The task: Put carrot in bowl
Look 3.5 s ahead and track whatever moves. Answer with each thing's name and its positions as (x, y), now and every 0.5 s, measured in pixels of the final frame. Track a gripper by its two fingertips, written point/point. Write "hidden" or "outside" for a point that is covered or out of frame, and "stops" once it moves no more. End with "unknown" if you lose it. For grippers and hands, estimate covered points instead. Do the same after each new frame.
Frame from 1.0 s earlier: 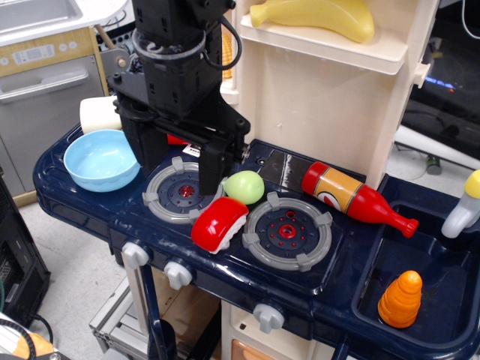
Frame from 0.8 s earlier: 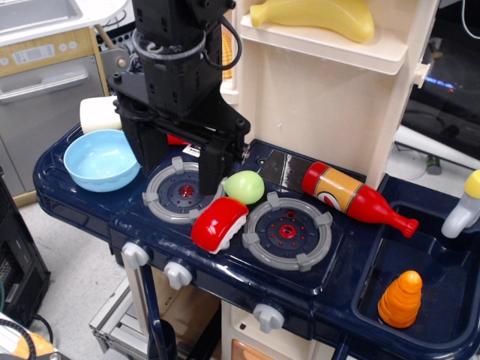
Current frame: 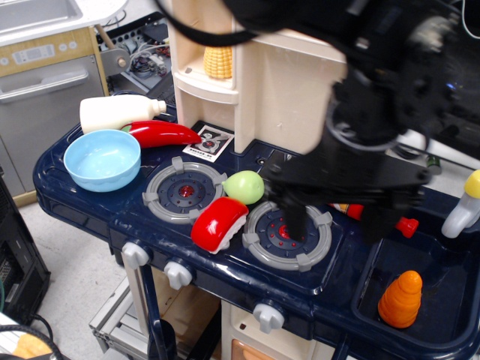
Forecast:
orange toy carrot: (401, 300) (402, 300) (404, 299) (415, 299) (409, 265) (294, 164) (161, 110) (108, 109)
black robot gripper: (296, 240)/(372, 242) (368, 269)/(439, 263) (402, 301)/(469, 291) (406, 314)/(451, 305) (399, 273)/(439, 271) (272, 168)/(320, 172) (143, 111)/(178, 122) (87, 113)/(120, 120)

